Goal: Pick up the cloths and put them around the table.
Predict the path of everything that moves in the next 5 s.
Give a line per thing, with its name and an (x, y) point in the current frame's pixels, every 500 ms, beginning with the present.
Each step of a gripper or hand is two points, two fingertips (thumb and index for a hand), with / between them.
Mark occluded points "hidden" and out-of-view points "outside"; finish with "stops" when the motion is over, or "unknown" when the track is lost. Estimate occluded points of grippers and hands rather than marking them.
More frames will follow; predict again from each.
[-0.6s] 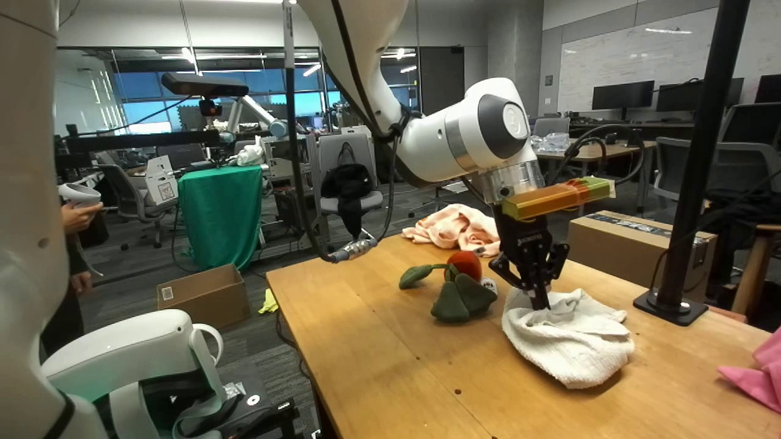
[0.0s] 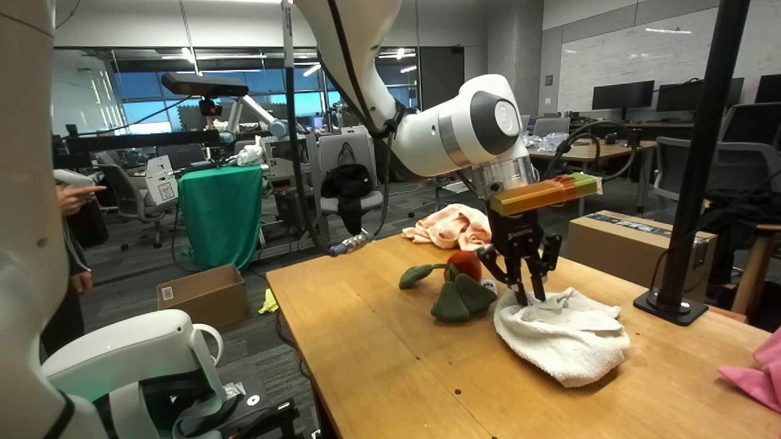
red plush radish with green leaves: (453, 288) (453, 288) (453, 288) (452, 288) (450, 288) (449, 289) (449, 291) (437, 291) (409, 287) (380, 283) (372, 284)
human hand on the left: (68, 187)/(105, 188) (80, 183)/(116, 180) (91, 178)/(126, 173) (99, 184)/(134, 177) (100, 190)/(132, 186) (94, 192)/(125, 190) (83, 192)/(113, 193) (72, 190)/(99, 189) (64, 185)/(93, 182) (59, 181)/(94, 177) outside
human hand on the right: (90, 287)/(82, 295) (92, 285)/(83, 293) (93, 284)/(85, 291) (94, 283)/(86, 290) (97, 282)/(89, 290) (99, 282)/(91, 290) stops
gripper: (540, 299)/(524, 304) (554, 260)/(511, 274) (518, 237)/(476, 251) (495, 238)/(460, 253) (490, 257)/(455, 269) (487, 265)/(452, 274) (479, 276)/(459, 280) (461, 278)/(455, 279) (424, 273)/(418, 273) (400, 270)/(391, 270) (404, 255)/(371, 250)

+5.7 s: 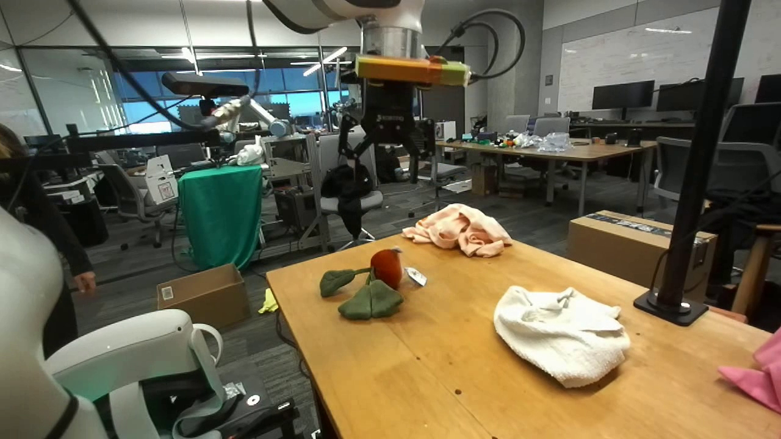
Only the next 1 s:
human hand on the right: (94, 288)/(87, 294) (79, 292)/(73, 301) (74, 295)/(67, 304)
gripper: (413, 185)/(361, 185) (394, 163)/(333, 173) (359, 167)/(297, 174)

